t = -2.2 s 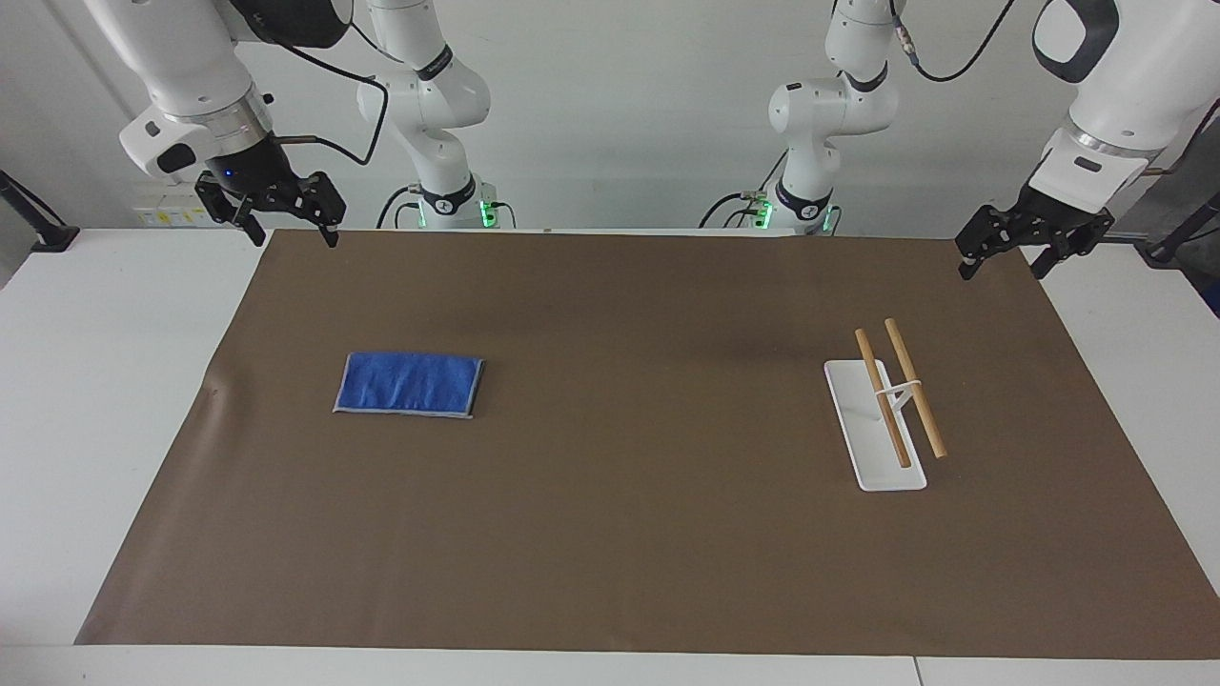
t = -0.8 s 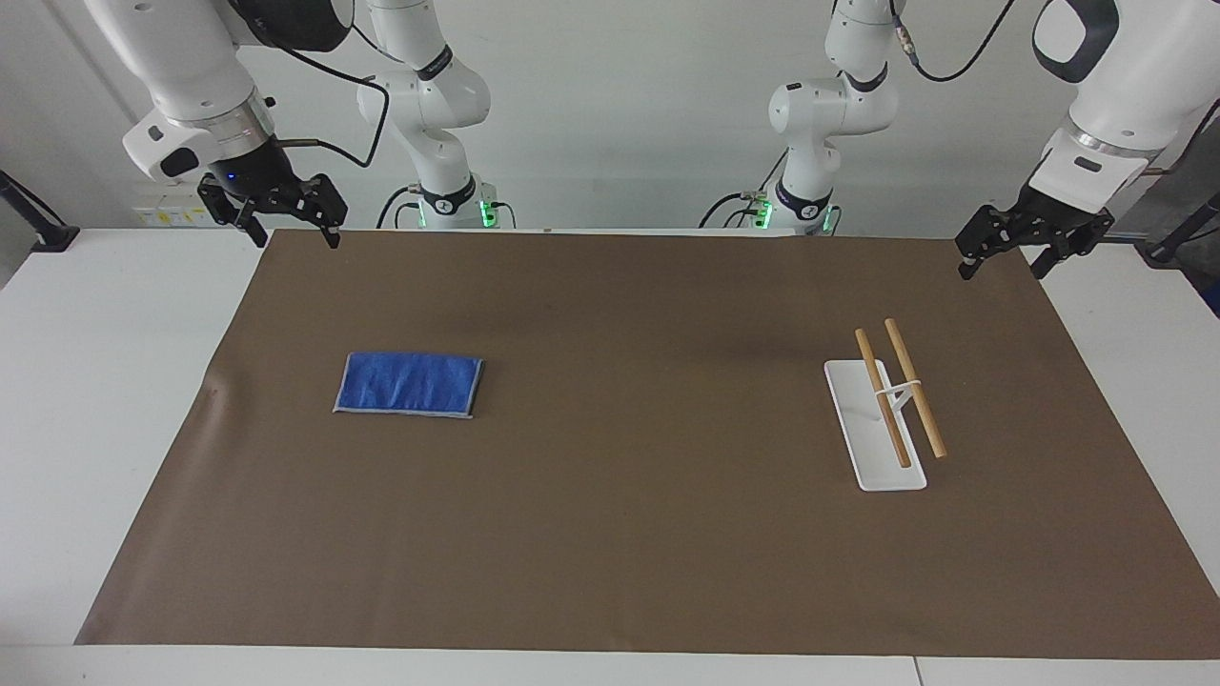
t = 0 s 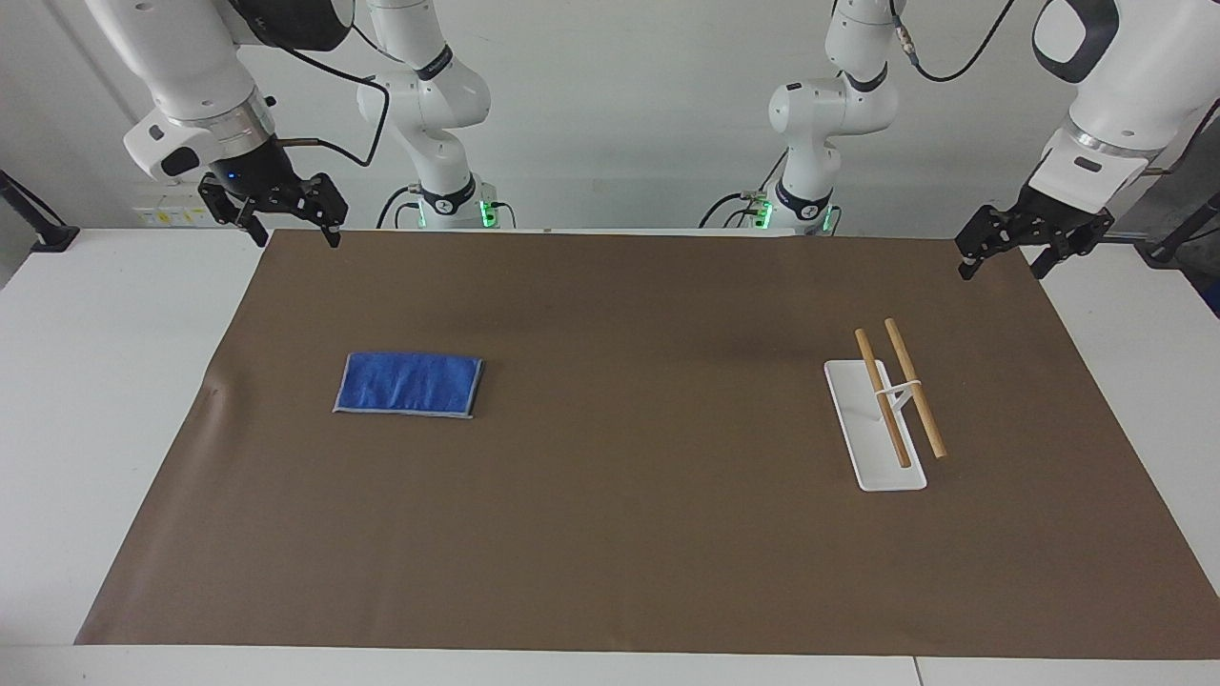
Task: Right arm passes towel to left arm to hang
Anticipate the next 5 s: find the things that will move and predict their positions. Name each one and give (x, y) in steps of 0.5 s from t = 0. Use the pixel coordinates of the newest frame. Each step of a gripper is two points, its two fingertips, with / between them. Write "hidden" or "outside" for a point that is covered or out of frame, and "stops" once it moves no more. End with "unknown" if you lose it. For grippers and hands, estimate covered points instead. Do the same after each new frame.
blue towel: (408, 383) (408, 383) (408, 383) (408, 383) (408, 383) (408, 383) (408, 383) (408, 383) (409, 385) (421, 391) (435, 397)
robot's left gripper: (969, 274)/(1035, 273) (969, 274)/(1035, 273) (969, 274)/(1035, 273) (969, 274)/(1035, 273) (949, 271)/(1017, 272) (879, 267)/(936, 269) (791, 285)/(828, 276) (736, 309)/(757, 294) (728, 324)/(736, 309) (708, 341)/(710, 324) (712, 344)/(699, 325)
robot's right gripper: (265, 242)/(333, 243) (267, 242)/(334, 243) (268, 252)/(335, 253) (299, 309)/(360, 309) (331, 363)/(387, 360) (358, 391)/(411, 387) (365, 390)/(415, 387) (365, 389)/(410, 387) (378, 390)/(401, 390) (403, 390)/(405, 390) (426, 387)/(428, 387)

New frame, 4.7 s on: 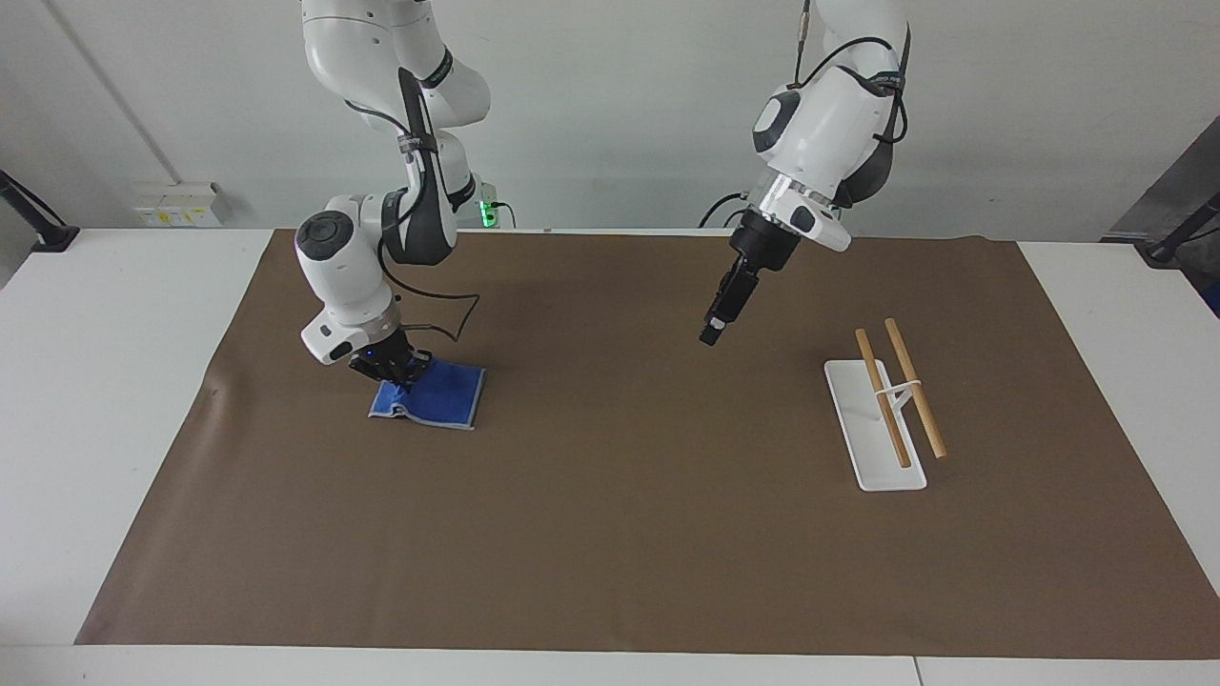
blue towel: (429, 394) (439, 398) (490, 398) (545, 382) (572, 369) (597, 356) (616, 347) (632, 358) (673, 395) (739, 420) (886, 438)
robot's left gripper: (705, 339)/(707, 323) (714, 347)/(694, 326) (702, 347)/(682, 327) (671, 353)/(656, 334) (646, 353)/(636, 334) (636, 356)/(632, 341) (630, 355)/(629, 354) (638, 362)/(639, 362) (672, 389)/(673, 389) (786, 430)/(786, 430) (950, 442)/(950, 441)
robot's right gripper: (403, 389)/(406, 389) (436, 386)/(438, 386) (472, 380)/(473, 381) (516, 367)/(517, 367) (554, 351)/(555, 351) (586, 339)/(587, 340) (586, 341)/(587, 341) (579, 344)/(582, 345) (472, 359)/(514, 363) (357, 348)/(415, 356) (277, 270)/(339, 279)

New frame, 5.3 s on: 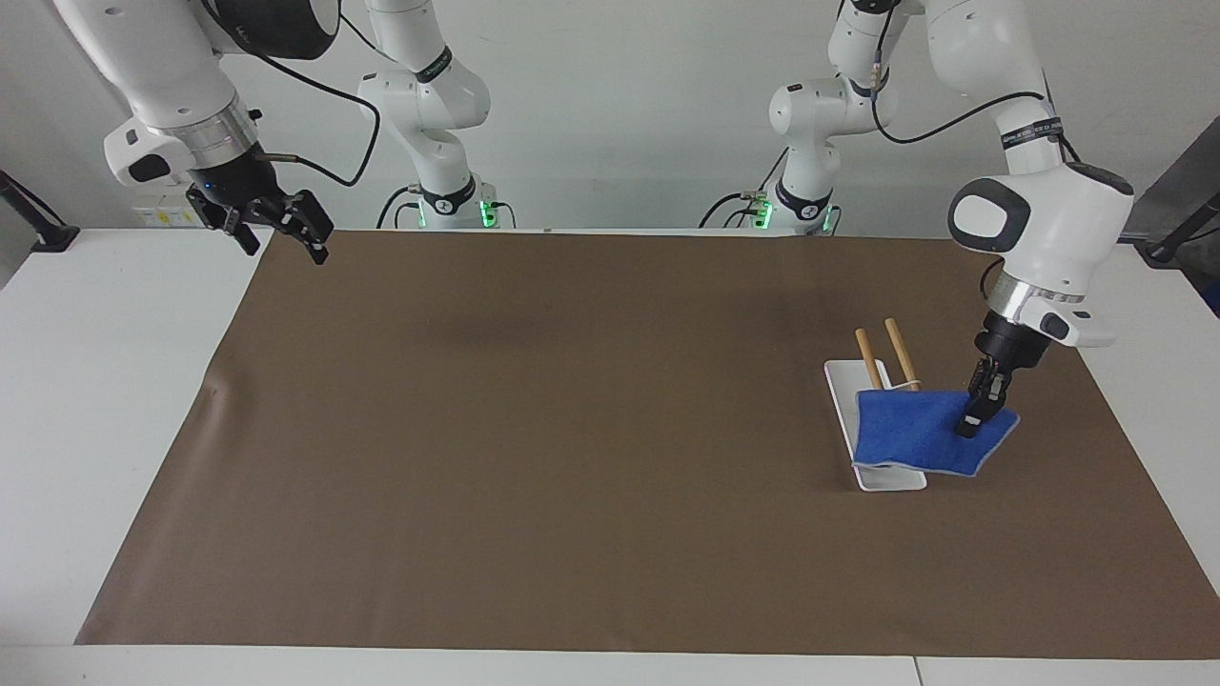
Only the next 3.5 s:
blue towel: (930, 431) (928, 423) (926, 423) (907, 418) (898, 421) stops
robot's left gripper: (965, 435)/(965, 434) (959, 415)/(960, 415) (946, 406)/(947, 401) (966, 409)/(974, 384) (1000, 372)/(1026, 342) (984, 280)/(1032, 260) (985, 252)/(1051, 245) (966, 258)/(1033, 255)
robot's right gripper: (256, 251)/(319, 260) (265, 258)/(328, 266) (278, 256)/(340, 263) (274, 245)/(337, 252) (271, 234)/(337, 242) stops

